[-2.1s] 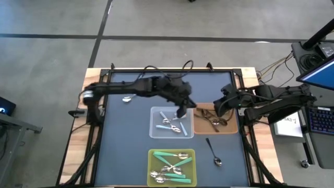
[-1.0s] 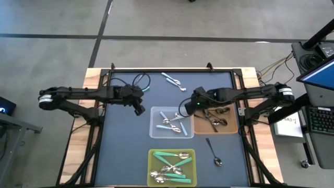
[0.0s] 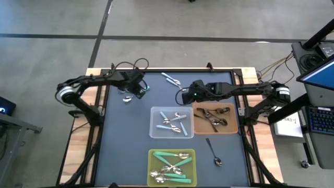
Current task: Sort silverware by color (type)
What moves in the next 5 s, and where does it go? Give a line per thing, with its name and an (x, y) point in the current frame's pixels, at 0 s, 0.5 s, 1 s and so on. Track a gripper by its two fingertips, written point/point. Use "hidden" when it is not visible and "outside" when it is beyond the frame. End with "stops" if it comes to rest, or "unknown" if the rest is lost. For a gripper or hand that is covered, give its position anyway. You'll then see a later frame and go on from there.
green-handled spoon: (136, 95) (136, 95) (136, 95) (136, 95) (137, 96) (141, 100) (151, 111) (162, 131) (171, 156) (174, 165) (174, 166)
robot's left gripper: (135, 87)/(138, 89) (135, 91)/(137, 93) (134, 89)/(136, 92) (136, 94)/(138, 96) (136, 97)/(136, 98) (140, 100)/(141, 100) (150, 113)/(150, 114) (163, 133)/(163, 133) (170, 160)/(170, 161) (167, 162)/(168, 165) (157, 145)/(158, 147)
robot's right gripper: (188, 97)/(191, 97) (189, 95)/(192, 95) (189, 95)/(192, 95) (189, 96)/(192, 95) (189, 96)/(192, 95) (185, 97)/(187, 96) (184, 98)/(186, 98) (183, 104)/(185, 103) (183, 116)/(184, 115) (183, 119)/(185, 117) (185, 120)/(187, 118)

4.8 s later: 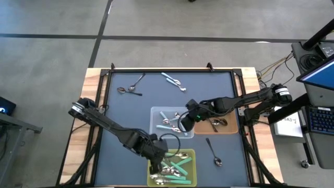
dark metal spoon: (136, 83) (136, 83) (136, 83) (136, 83) (136, 83) (136, 83) (139, 80) (146, 81) (152, 85) stops
robot's left gripper: (162, 157)/(163, 160) (149, 124)/(150, 126) (132, 88)/(134, 89) (132, 82)/(133, 83) (136, 81)/(138, 82) (136, 83)/(137, 84) (139, 81)/(139, 81) (147, 82)/(147, 82) (153, 84)/(153, 84) stops
robot's right gripper: (184, 119)/(186, 118) (184, 115)/(186, 113) (185, 105)/(187, 104) (185, 100)/(188, 100) (186, 96)/(189, 96) (186, 96)/(189, 96) (187, 95)/(189, 95) (174, 87)/(177, 88) (163, 85)/(166, 86) (155, 81)/(159, 82) (157, 80)/(160, 81)

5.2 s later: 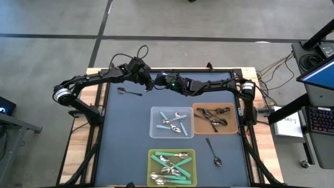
dark metal spoon: (153, 84) (153, 83) (154, 83) (154, 84) (160, 84) (171, 86) (184, 92) (205, 115) (205, 118) (203, 121) (203, 121)
robot's left gripper: (155, 82)/(155, 82) (155, 80)/(155, 80) (155, 81)/(155, 81) (156, 81)/(156, 81) (156, 81)/(156, 81) (156, 79)/(157, 81) (152, 83)/(153, 85) (151, 83)/(152, 85) (148, 87)/(149, 89) (148, 86)/(149, 88) (150, 82)/(151, 84)
robot's right gripper: (158, 78)/(160, 79) (157, 74)/(160, 75) (158, 72)/(161, 73) (159, 71)/(161, 73) (160, 72)/(160, 72) (159, 73)/(159, 73) (183, 78)/(183, 78) (202, 104)/(202, 104) (205, 112)/(206, 111) (193, 106)/(196, 103) (175, 90)/(178, 88)

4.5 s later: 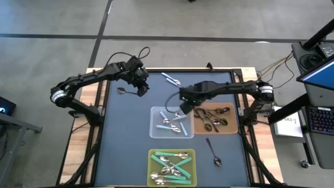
blue-handled spoon: (176, 85) (176, 85) (176, 85) (176, 85) (176, 85) (175, 84) (172, 87) (169, 106) (169, 116) stops
robot's left gripper: (148, 86)/(149, 88) (150, 82)/(151, 84) (149, 77)/(151, 79) (147, 74)/(149, 75) (147, 73)/(148, 75) (147, 73)/(148, 75) (144, 76)/(145, 78) (136, 72)/(138, 74) (135, 71)/(137, 73) (135, 71)/(137, 73) (137, 68)/(139, 69)
robot's right gripper: (193, 106)/(196, 103) (175, 90)/(178, 88) (174, 87)/(177, 85) (177, 86)/(179, 84) (177, 88)/(179, 86) (178, 88)/(179, 88) (174, 86)/(174, 86) (175, 108)/(175, 108) (174, 119)/(174, 118) (174, 112)/(175, 110) (180, 82)/(181, 80)

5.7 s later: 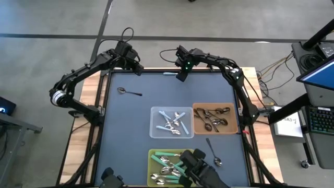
blue-handled spoon: (174, 74) (172, 76) (170, 79) (171, 80) (172, 83) (172, 85) (171, 94) (169, 107) (166, 120) (165, 126) (165, 126)
robot's left gripper: (138, 65)/(141, 67) (139, 65)/(141, 66) (139, 65)/(141, 66) (139, 65)/(141, 66) (139, 65)/(141, 67) (137, 68)/(139, 69) (136, 70)/(138, 71) (135, 69)/(137, 71) (132, 70)/(134, 72) (130, 68)/(131, 70) (132, 65)/(133, 67)
robot's right gripper: (182, 76)/(184, 73) (179, 80)/(181, 78) (175, 77)/(176, 74) (174, 81)/(175, 78) (175, 80)/(175, 80) (176, 83)/(176, 83) (176, 99)/(177, 99) (172, 123)/(172, 123) (177, 127)/(179, 125) (198, 132)/(200, 130) (211, 149)/(214, 148)

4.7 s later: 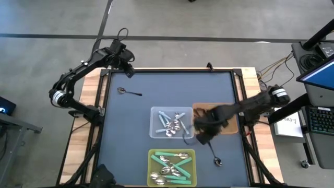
dark metal spoon: (203, 121) (203, 121) (203, 121) (204, 124) (205, 127) stops
dark metal spoon: (214, 154) (214, 154) (214, 154) (213, 154) (213, 154) (212, 154) (211, 152) (218, 138) (219, 122) (217, 118) (216, 122)
robot's right gripper: (209, 138)/(211, 137) (212, 151)/(215, 149) (212, 152)/(214, 150) (210, 154)/(213, 152) (212, 154)/(213, 153) (211, 154)/(211, 154) (211, 153)/(211, 153) (220, 136)/(220, 136) (220, 120)/(220, 120) (220, 112)/(220, 112) (218, 113)/(221, 112)

